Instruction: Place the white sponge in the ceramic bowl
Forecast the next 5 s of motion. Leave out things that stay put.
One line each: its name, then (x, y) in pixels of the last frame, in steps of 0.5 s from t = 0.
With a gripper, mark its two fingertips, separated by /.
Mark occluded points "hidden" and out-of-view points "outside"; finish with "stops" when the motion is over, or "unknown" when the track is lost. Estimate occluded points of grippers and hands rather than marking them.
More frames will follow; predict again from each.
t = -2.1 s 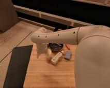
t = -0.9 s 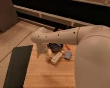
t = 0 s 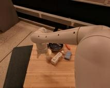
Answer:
robot's right gripper: (39, 58)/(49, 57) (39, 57)/(49, 56) (46, 49)/(57, 49) (57, 50)/(68, 51) (54, 48)/(65, 49) (64, 43)/(74, 47) (63, 47)/(71, 51) (64, 51)/(72, 54) (65, 52)/(73, 55) (65, 53)/(73, 56) (63, 53)/(71, 56)

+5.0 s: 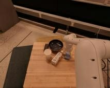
blue-gray sponge: (68, 56) (67, 55) (67, 55) (69, 47) (66, 39) (59, 37) (57, 41) (56, 45) (55, 46) stops
robot's right gripper: (63, 53)/(71, 56) (65, 54)/(70, 56) (67, 54)/(67, 54) (69, 47)/(70, 47) (66, 39)/(67, 39) (59, 36)/(60, 36) (57, 40)/(58, 40) (56, 43)/(56, 43) (54, 45)/(56, 45) (53, 45)/(59, 45) (53, 45)/(59, 45)

